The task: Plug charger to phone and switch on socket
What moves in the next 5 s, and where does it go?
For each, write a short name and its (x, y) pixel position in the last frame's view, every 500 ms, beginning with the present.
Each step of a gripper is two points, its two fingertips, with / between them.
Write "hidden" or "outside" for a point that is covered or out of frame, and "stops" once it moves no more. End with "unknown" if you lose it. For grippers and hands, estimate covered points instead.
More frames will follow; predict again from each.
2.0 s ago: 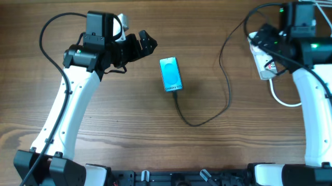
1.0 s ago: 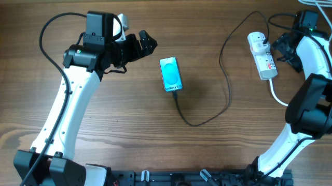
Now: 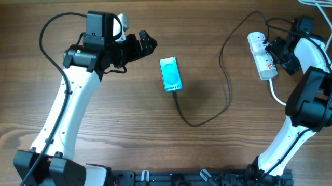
robot's right gripper: (270, 52)/(287, 69) (269, 53)/(285, 69) (265, 55)/(281, 72) (279, 47)/(299, 68) (275, 82)/(300, 94) (265, 96)/(290, 108) (259, 110)/(284, 123) (240, 98)/(266, 97) (239, 96)/(267, 93) (240, 96)/(270, 93) (241, 96)/(270, 93)

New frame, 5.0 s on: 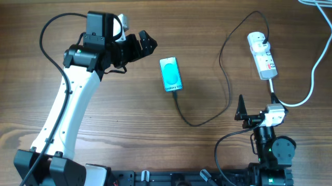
robot's left gripper: (134, 54)/(156, 44) (134, 54)/(156, 44) (107, 77)/(132, 71) (90, 112)/(118, 113) (90, 95)/(119, 99) (85, 98)/(112, 97) (83, 100)/(111, 98) (80, 100)/(109, 98) stops

